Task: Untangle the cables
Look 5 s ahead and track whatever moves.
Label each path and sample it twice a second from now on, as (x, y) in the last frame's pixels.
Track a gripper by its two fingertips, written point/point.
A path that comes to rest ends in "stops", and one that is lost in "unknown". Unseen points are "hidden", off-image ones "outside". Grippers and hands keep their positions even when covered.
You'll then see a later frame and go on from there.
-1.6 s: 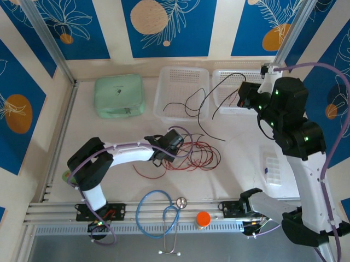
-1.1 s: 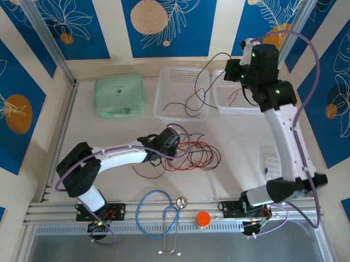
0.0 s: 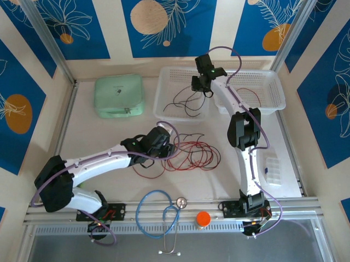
red cable: (170, 161) (170, 161) (170, 161) (170, 158) (171, 146) (178, 129) (184, 112) (194, 108) (204, 112) (208, 110) (214, 100)
robot's left gripper: (162, 144)/(171, 148) (162, 153)/(171, 158) (162, 161)/(170, 164) (162, 166)/(162, 166) (164, 137)/(165, 137) (165, 114)/(165, 114) (169, 98)/(169, 98) (195, 93)/(195, 94) (202, 102)/(202, 102) (201, 106)/(201, 106) (189, 103)/(199, 114)
robot's right gripper: (196, 87)/(201, 88) (190, 93)/(200, 93) (193, 127)/(201, 126) (196, 130)/(204, 130) (179, 143)/(185, 144) (182, 150)/(185, 151) (197, 149)/(198, 149) (210, 130)/(222, 124) (201, 106)/(214, 93) (209, 93)/(216, 87) (222, 79)/(222, 79)

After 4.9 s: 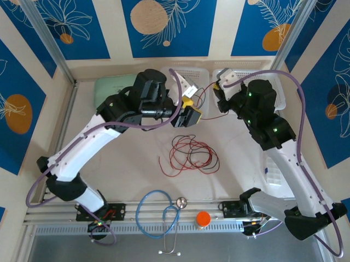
red cable: (211, 102) (227, 93) (244, 84) (242, 88) (238, 91) (237, 93) (237, 94) stops
red cable: (194, 152) (194, 152) (194, 152) (194, 152) (194, 152) (194, 152) (194, 152) (194, 152) (191, 147) (186, 137) (184, 128)
robot's left gripper: (193, 104)/(201, 114) (174, 112)/(186, 123) (167, 127)/(179, 136) (167, 132)/(179, 139) (171, 138)/(183, 145) (176, 145)/(186, 151) (173, 143)/(182, 149) (174, 147)/(178, 149) (177, 140)/(177, 141) (172, 125)/(173, 125) (174, 119)/(174, 119)
robot's right gripper: (217, 84)/(217, 84) (255, 63)/(255, 62) (263, 64)/(263, 64) (251, 85)/(251, 86) (242, 88)/(251, 91) (242, 84)/(255, 90) (227, 111)/(240, 115) (212, 133)/(218, 134) (209, 141)/(215, 142) (198, 140)/(207, 137) (193, 133)/(203, 127)

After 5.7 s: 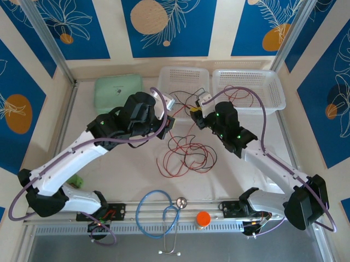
red cable: (183, 124) (202, 100) (220, 83) (233, 84) (234, 89) (236, 93) stops
robot's left gripper: (174, 120)/(174, 120) (165, 118)/(178, 127) (161, 120)/(176, 130) (159, 119)/(174, 128) (155, 118)/(171, 128) (153, 120)/(171, 130) (151, 122)/(170, 132) (151, 124)/(171, 135) (163, 140)/(180, 149) (163, 154)/(178, 161) (168, 154)/(168, 154)
robot's right gripper: (193, 109)/(197, 106) (207, 93)/(207, 93) (240, 71)/(240, 71) (250, 83)/(251, 83) (249, 90)/(251, 90) (244, 90)/(258, 94) (244, 91)/(260, 97) (233, 98)/(251, 104) (209, 141)/(227, 143) (200, 162)/(212, 163) (217, 158)/(217, 158)

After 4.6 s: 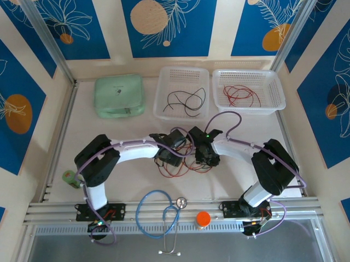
black cable: (197, 153) (201, 150) (207, 148) (228, 139) (234, 118) (210, 91) (189, 88) (183, 96) stops
red cable: (186, 157) (182, 155) (168, 152) (161, 150) stops
red cable: (187, 156) (183, 154) (170, 151) (163, 149) stops
red cable: (184, 162) (181, 162) (169, 160) (163, 159) stops
black cable: (186, 150) (189, 146) (189, 143) (189, 145) (188, 149) stops
robot's left gripper: (164, 155)/(176, 161) (164, 153)/(164, 154) (143, 151)/(143, 151) (136, 152)/(136, 152) (135, 152)/(135, 152) (136, 141)/(145, 143) (134, 144)/(142, 145) (131, 153)/(136, 153) (132, 155)/(136, 156) (133, 155)/(136, 155) (134, 158)/(136, 158)
robot's right gripper: (203, 162)/(211, 162) (220, 155)/(220, 155) (227, 155)/(228, 155) (246, 140)/(247, 140) (265, 122)/(266, 122) (233, 84)/(233, 84) (200, 76)/(200, 76) (190, 97)/(197, 97) (185, 94)/(194, 93) (191, 102)/(201, 101) (196, 107)/(206, 107)

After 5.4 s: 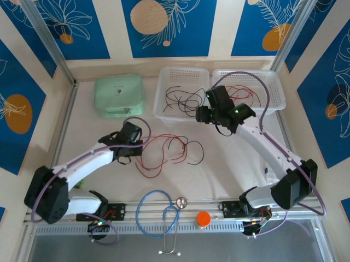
red cable: (160, 148) (160, 140) (160, 140) (168, 131) (181, 117) (213, 90) (237, 77) (243, 86) (245, 89) (246, 93) (247, 96)
robot's left gripper: (136, 148)/(136, 148) (143, 130)/(143, 130) (149, 129)/(149, 129) (146, 128)/(146, 128) (143, 128)/(155, 133) (145, 134)/(158, 138) (145, 135)/(158, 139) (142, 135)/(154, 139) (141, 136)/(153, 139) (137, 140)/(150, 142) (135, 153)/(145, 153)
robot's right gripper: (200, 115)/(211, 115) (178, 139)/(186, 129) (165, 129)/(170, 117) (171, 115)/(172, 113) (179, 102)/(180, 101) (222, 68)/(223, 68) (249, 64)/(249, 64) (254, 78)/(254, 78) (259, 96)/(260, 96) (259, 93)/(267, 96) (239, 92)/(249, 94)

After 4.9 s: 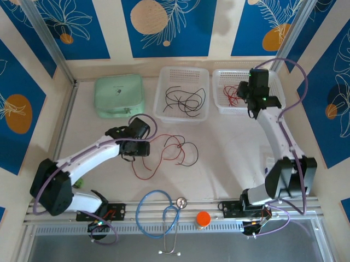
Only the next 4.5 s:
red cable: (161, 148) (161, 143) (162, 138) (162, 135) (161, 133) (162, 128) (174, 102) (215, 74) (242, 74) (243, 90)
black cable: (183, 149) (183, 149) (183, 149) (181, 148) (179, 148) (178, 149) (174, 151) stops
robot's left gripper: (134, 150)/(145, 150) (142, 157)/(146, 157) (146, 141)/(146, 141) (146, 131)/(146, 131) (148, 130)/(148, 130) (146, 130)/(148, 130) (146, 133)/(156, 136) (156, 142)/(166, 145) (162, 144)/(172, 147) (168, 144)/(176, 147)
robot's right gripper: (245, 88)/(255, 90) (212, 118)/(221, 118) (187, 141)/(194, 136) (178, 143)/(182, 134) (171, 130)/(176, 121) (172, 116)/(172, 115) (186, 89)/(187, 89) (240, 59)/(241, 59) (259, 70)/(259, 70) (256, 87)/(256, 87)

